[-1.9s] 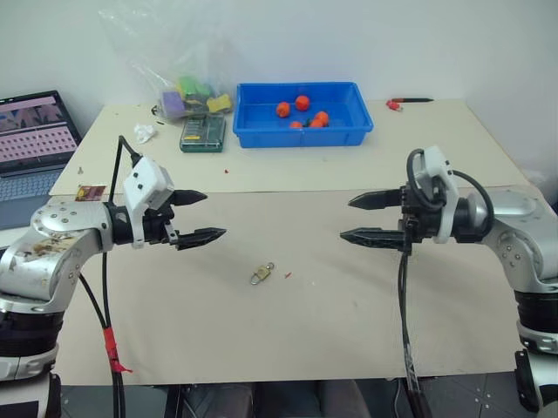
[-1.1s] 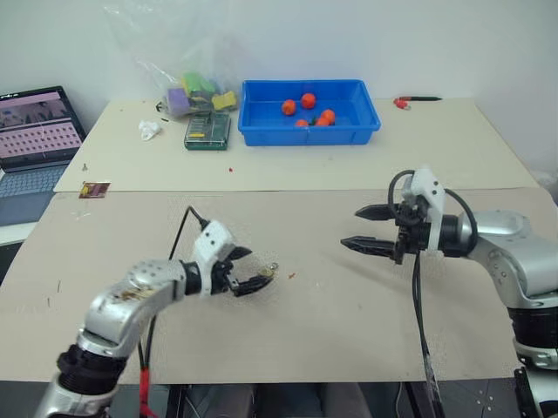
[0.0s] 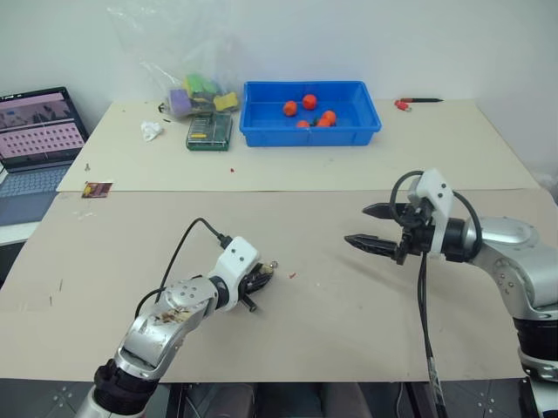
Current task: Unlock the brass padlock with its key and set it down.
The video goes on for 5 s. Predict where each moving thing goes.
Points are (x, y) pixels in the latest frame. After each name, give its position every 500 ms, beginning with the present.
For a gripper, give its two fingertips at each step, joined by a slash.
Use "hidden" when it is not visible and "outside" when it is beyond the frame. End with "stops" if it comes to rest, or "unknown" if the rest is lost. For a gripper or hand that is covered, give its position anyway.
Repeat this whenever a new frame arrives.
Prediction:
brass padlock: (263, 273) (258, 226) (288, 256) (295, 255) (297, 253) (295, 248) (292, 244) (295, 244) (302, 245) stops
small silver key: (274, 265) (272, 223) (303, 258) (310, 256) (313, 254) (310, 250) (307, 246) (310, 246) (317, 244) stops
left gripper: (263, 266)/(273, 273) (264, 218)/(267, 229) (293, 248)/(293, 261) (301, 247)/(301, 260) (304, 244)/(304, 257) (302, 240)/(302, 252) (299, 237)/(299, 246) (301, 237)/(301, 248) (308, 236)/(307, 250) stops
right gripper: (362, 211)/(344, 238) (353, 223)/(340, 245) (330, 233)/(322, 257) (321, 243)/(316, 261) (313, 248)/(309, 259) (309, 246)/(306, 253) (304, 244)/(304, 247) (307, 241)/(305, 246) (316, 232)/(312, 244) (315, 233)/(310, 248) (312, 235)/(307, 250)

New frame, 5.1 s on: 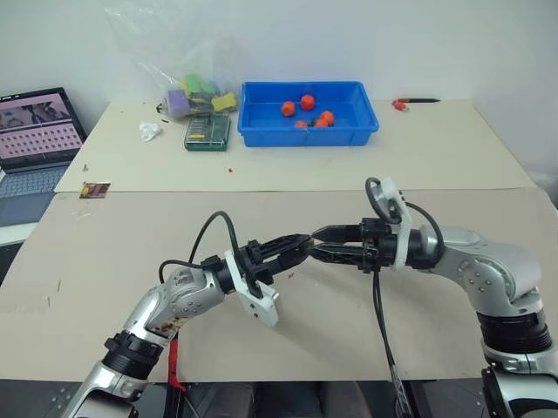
brass padlock: (304, 245) (304, 245) (304, 244) (305, 244) (304, 245) (305, 246) (305, 247) (306, 248) (310, 251) (311, 256) (313, 257)
left gripper: (310, 236)/(309, 253) (310, 236)/(309, 253) (311, 234)/(309, 252) (313, 235)/(310, 253) (312, 233)/(310, 255) (294, 231)/(298, 250) (276, 230)/(286, 246) (295, 237)/(292, 246) (300, 244)/(297, 250) (301, 246)/(299, 250) (296, 242)/(294, 245)
right gripper: (311, 235)/(307, 250) (309, 237)/(305, 246) (310, 238)/(301, 255) (310, 239)/(303, 250) (310, 240)/(302, 250) (310, 242)/(303, 252) (311, 244)/(303, 254) (311, 245)/(304, 255) (315, 248)/(308, 258) (317, 252)/(310, 263) (319, 254)/(312, 265)

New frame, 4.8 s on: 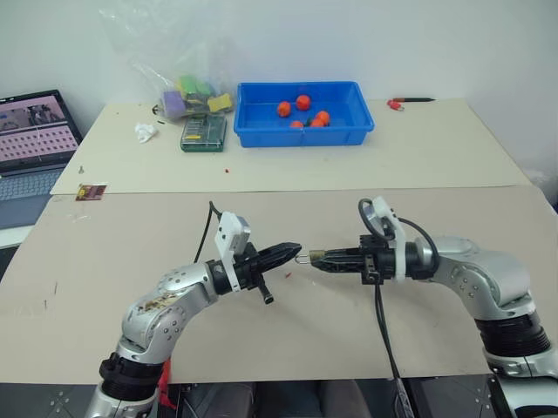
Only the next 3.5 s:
brass padlock: (312, 257) (313, 258) (314, 260) (315, 264) (315, 266) (315, 265) (325, 255) (320, 258)
left gripper: (302, 246)/(300, 249) (287, 236)/(286, 239) (291, 240)/(290, 243) (307, 250)/(307, 254) (306, 254)/(305, 257) (306, 270)/(306, 274) (296, 273)/(296, 277) (276, 259)/(283, 288)
right gripper: (318, 253)/(311, 264) (319, 254)/(312, 265) (320, 257)/(313, 269) (320, 260)/(313, 272) (320, 261)/(313, 273) (320, 259)/(313, 270) (329, 249)/(322, 260) (325, 251)/(318, 261)

